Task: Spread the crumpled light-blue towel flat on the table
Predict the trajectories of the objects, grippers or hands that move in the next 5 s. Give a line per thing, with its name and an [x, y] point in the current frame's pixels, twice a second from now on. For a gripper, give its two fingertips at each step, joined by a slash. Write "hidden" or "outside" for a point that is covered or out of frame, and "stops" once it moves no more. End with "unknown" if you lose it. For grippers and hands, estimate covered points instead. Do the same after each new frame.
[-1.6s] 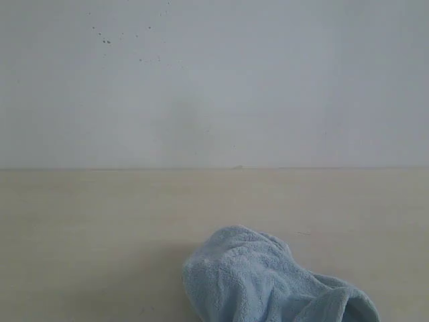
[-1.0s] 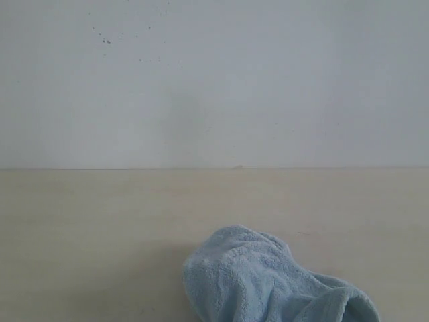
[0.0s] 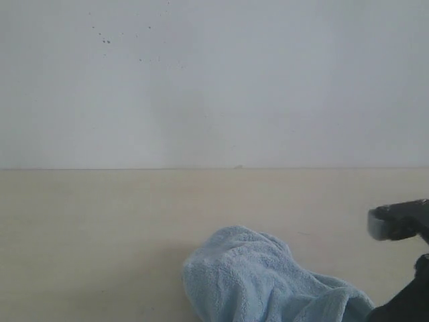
light-blue towel: [265, 283] [265, 283] [265, 283] [265, 283] [264, 283] [262, 283] [240, 249] [227, 242] [229, 268] [227, 276] [225, 282]
robot's left gripper: outside outside outside [52, 283]/[55, 284] [96, 270]/[97, 272] [99, 264]/[100, 265] [136, 291]/[137, 293] [135, 292]/[136, 294] [140, 314]/outside outside outside
robot's right gripper: outside outside outside outside outside outside [203, 64]/[203, 64] [249, 163]/[249, 163] [253, 189]/[257, 189] [236, 199]/[265, 202] [301, 235]/[334, 223]

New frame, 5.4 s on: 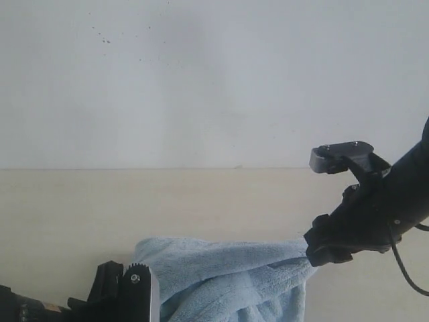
robot's left gripper: outside outside outside [156, 311]/outside outside outside [164, 321]/outside outside [170, 316]/outside [146, 300]/[147, 304] [142, 301]/[144, 304]
robot's right gripper: [308, 259]/[344, 248] [303, 265]/[340, 259] [300, 262]/[338, 258] outside outside outside outside outside outside outside outside

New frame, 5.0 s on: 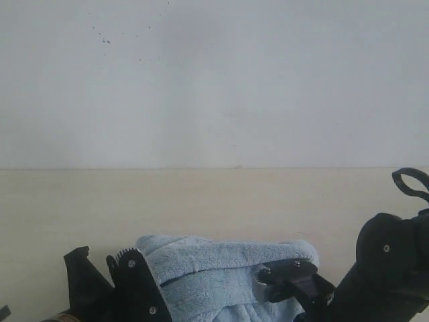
light-blue towel: [225, 279] [168, 264] [225, 288] [216, 241] [214, 165] [214, 245] [217, 288] [228, 284] [236, 276] stops
robot's left gripper: [142, 301]/[144, 304] [36, 178]/[39, 181] outside outside outside outside outside [21, 193]/[24, 195] [62, 181]/[78, 195] [38, 167]/[81, 187] [31, 188]/[72, 212]
robot's right gripper: outside outside outside outside outside outside outside outside [427, 195]/[428, 195] [408, 197]/outside [406, 199]/outside

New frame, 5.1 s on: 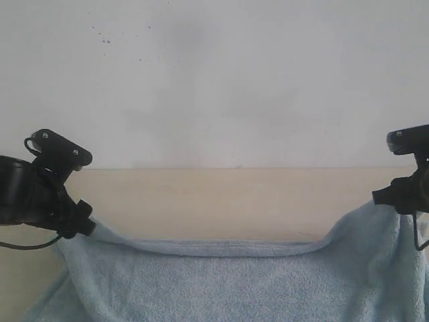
robot's left gripper: [34, 193]/[78, 216] [77, 192]/[120, 211] [53, 245]/[56, 246] [46, 303]/[49, 305] [102, 282]/[105, 283] [107, 310]/[109, 311] outside outside outside outside outside
robot's right gripper: [403, 201]/outside outside outside outside [397, 317]/[398, 317] [393, 312]/[394, 312] [391, 312]/[392, 312] [389, 311]/[390, 311] stops

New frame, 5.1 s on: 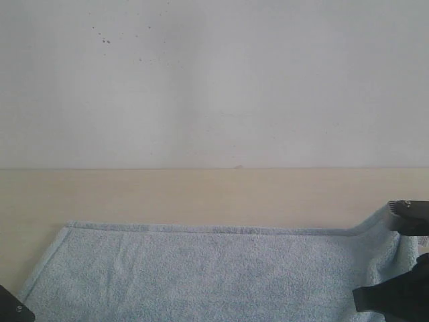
robot's left gripper: outside [25, 321]/outside [92, 321]/outside outside outside outside outside outside outside outside outside
robot's right gripper: [387, 312]/[388, 312] outside outside [240, 127]/outside outside outside outside outside outside outside outside

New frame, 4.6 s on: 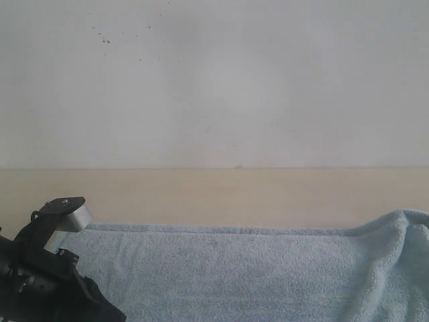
robot's left gripper: outside outside outside outside [125, 321]/outside [125, 321]/outside [125, 321]/outside [126, 321]/[128, 321] [166, 309]/[168, 309] [200, 247]/[202, 247] [210, 240]/[211, 239]
robot's right gripper: outside outside outside outside outside [414, 228]/[425, 234] outside outside outside outside outside

